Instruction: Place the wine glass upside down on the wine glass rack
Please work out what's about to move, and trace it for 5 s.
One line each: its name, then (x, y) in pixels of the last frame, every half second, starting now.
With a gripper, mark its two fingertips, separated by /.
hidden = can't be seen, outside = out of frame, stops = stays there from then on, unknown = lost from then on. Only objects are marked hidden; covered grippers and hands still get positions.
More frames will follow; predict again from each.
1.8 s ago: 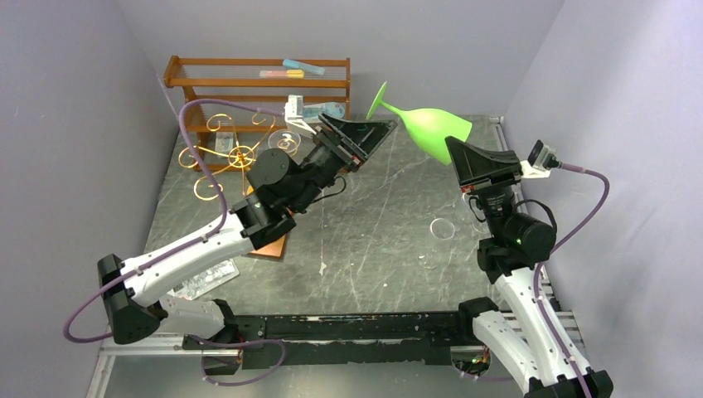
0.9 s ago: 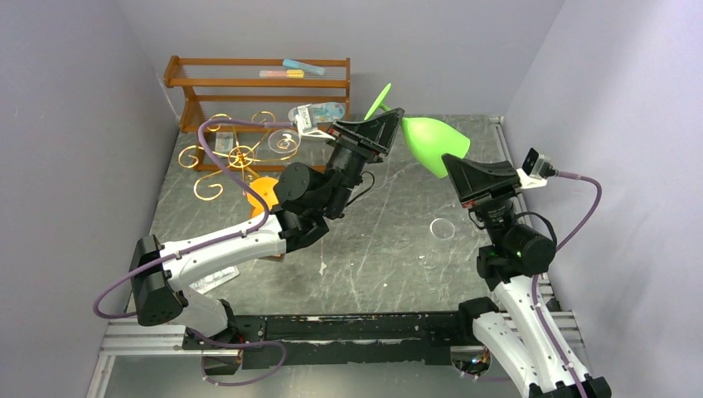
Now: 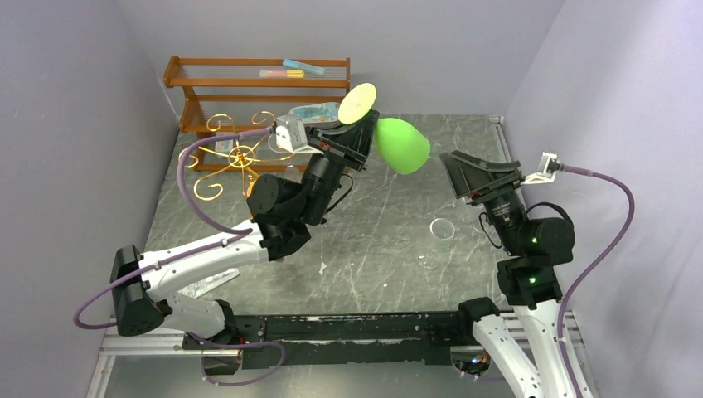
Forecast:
green wine glass: (389, 132) (386, 137) (390, 149) (399, 149) (402, 150) (399, 156) (395, 161) (391, 161) (338, 96) (237, 61) (193, 95)
robot's left gripper: (375, 110)/(376, 111) (386, 125)/(387, 126) (405, 147)/(406, 148) (391, 152)/(413, 181) (379, 161)/(404, 183) (385, 165)/(399, 171) (387, 160)/(391, 162) (395, 168)/(395, 168) (357, 102)/(357, 102) (231, 46)/(231, 46) (182, 90)/(182, 90)
robot's right gripper: (444, 152)/(453, 150) (416, 162)/(418, 148) (410, 147)/(409, 146) (412, 144)/(412, 144) (412, 149)/(412, 149) (410, 162)/(410, 162) (406, 169)/(406, 169) (403, 170)/(403, 170) (413, 166)/(418, 153) stops

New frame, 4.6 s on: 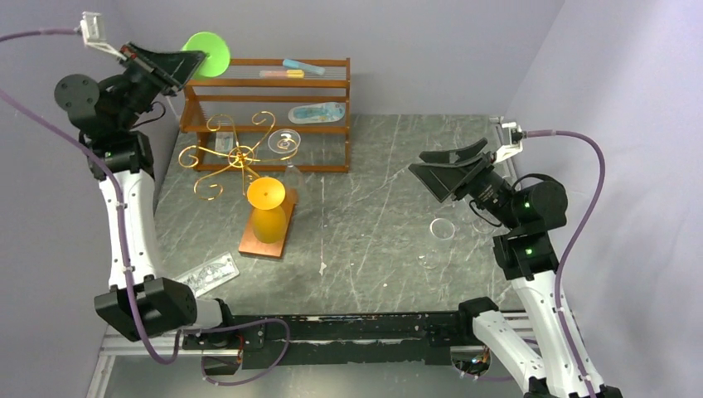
green wine glass: (204, 56) (189, 110) (197, 132) (204, 142) (211, 144) (219, 143) (223, 136) (216, 134) (205, 141) (219, 146) (223, 147)
robot's left gripper: (203, 53)/(203, 52) (182, 96)/(182, 96) (186, 114)/(186, 114) (201, 118)/(201, 118) (205, 122)/(205, 121) (212, 121)/(212, 120) (216, 114)/(216, 114) (211, 111)/(211, 111) (202, 118)/(202, 117) (198, 127)/(202, 120) (168, 136)/(188, 123)
robot's right gripper: (412, 164)/(421, 153) (409, 162)/(419, 153) (410, 160)/(420, 153) (411, 159)/(420, 154) (411, 157)/(420, 154) (409, 157)/(418, 155) (411, 159)/(419, 155) (411, 160)/(420, 156) (411, 159)/(420, 156) (415, 153)/(425, 154) (415, 154)/(431, 163)

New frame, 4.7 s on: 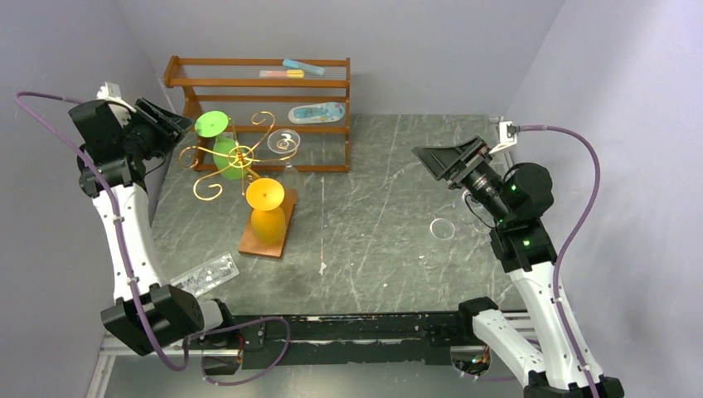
clear wine glass: (469, 208) (469, 208) (469, 208) (469, 208) (463, 204) (432, 161) (416, 119) (414, 115) (407, 122) (405, 125) (400, 125)
robot's left gripper: (182, 135)/(193, 122) (187, 124)/(209, 117) (260, 130)/(280, 147) (257, 143)/(279, 167) (259, 145)/(282, 165) (249, 132)/(275, 143) (287, 107)/(301, 100) (366, 113)/(376, 109) (394, 115)/(403, 113) (393, 109)/(395, 109) (397, 106)/(397, 106)
robot's right gripper: (415, 148)/(426, 153) (424, 167)/(442, 175) (450, 186)/(474, 195) (451, 194)/(466, 199) (453, 196)/(454, 196) (431, 155)/(432, 155) (433, 119)/(433, 119) (437, 126)/(437, 126) (433, 135)/(433, 134) (431, 140)/(431, 139) (430, 143)/(430, 141)

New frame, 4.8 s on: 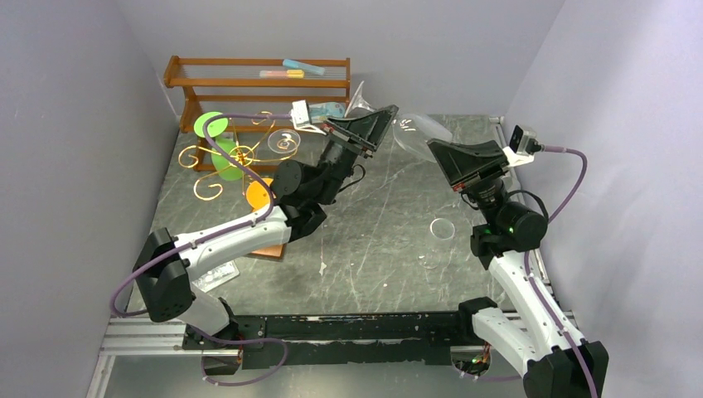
clear wine glass: (404, 125) (390, 124) (375, 123) (379, 140) (384, 160) (389, 162) (389, 164) (390, 167) (390, 166) (374, 131) (322, 85)
robot's left gripper: (397, 107)/(397, 107) (405, 105)/(406, 105) (382, 120)/(383, 121) (387, 148)/(388, 149) (393, 167)/(393, 168) (388, 161)/(398, 183) (370, 160)/(392, 185) (379, 157)/(392, 159) (387, 164)/(388, 164) (375, 136)/(375, 136) (323, 73)/(323, 73)
robot's right gripper: (430, 141)/(430, 141) (431, 144)/(432, 137) (426, 132)/(437, 129) (407, 149)/(409, 145) (401, 150)/(401, 151) (398, 151)/(398, 151) (402, 150)/(402, 150) (402, 152)/(402, 152) (400, 154)/(400, 154) (413, 145)/(420, 145) (423, 146)/(432, 145)

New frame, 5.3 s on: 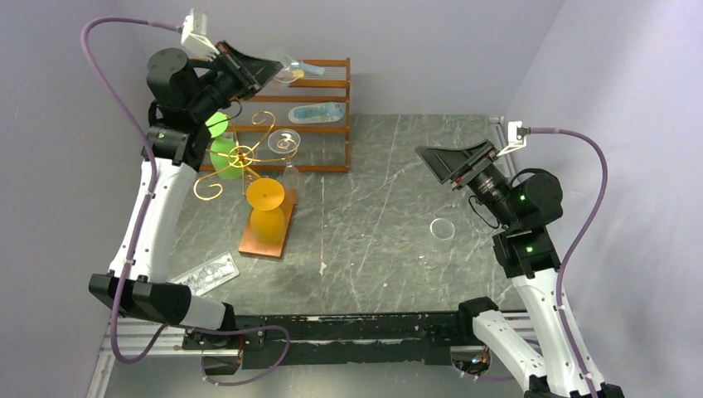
clear wine glass: (280, 67) (269, 89) (258, 111) (252, 126) (255, 130) (262, 139) (268, 137) (266, 127) (262, 127) (254, 134) (260, 138)
robot's left gripper: (280, 65)/(280, 64) (252, 81)/(252, 81) (249, 103)/(249, 103) (247, 111)/(247, 110) (247, 116)/(247, 116) (254, 125)/(255, 124) (264, 122)/(264, 121) (263, 111)/(263, 111) (259, 112)/(260, 111) (251, 118)/(252, 117) (242, 125)/(248, 119)
robot's right gripper: (419, 147)/(429, 148) (415, 150)/(425, 153) (414, 153)/(424, 158) (413, 155)/(423, 160) (412, 156)/(422, 162) stops

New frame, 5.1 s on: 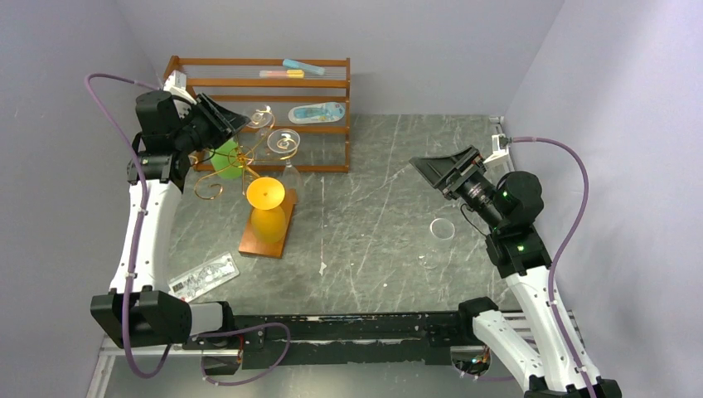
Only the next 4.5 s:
clear wine glass: (437, 241) (437, 241) (437, 241) (437, 241) (437, 240) (436, 232) (425, 170) (419, 129) stops
robot's left gripper: (240, 126)/(248, 120) (213, 117)/(239, 109) (254, 130)/(280, 143) (247, 130)/(277, 146) (240, 131)/(272, 146) (241, 132)/(272, 145) (256, 120)/(282, 126) (304, 108)/(317, 104) (360, 118)/(369, 107) (393, 129)/(401, 118)
robot's right gripper: (413, 159)/(423, 166) (420, 158)/(439, 167) (428, 192)/(454, 199) (424, 215)/(442, 218) (424, 225)/(433, 227) (428, 215)/(428, 215) (428, 168)/(428, 168) (437, 136)/(437, 136) (445, 141)/(445, 141) (444, 144)/(444, 144)

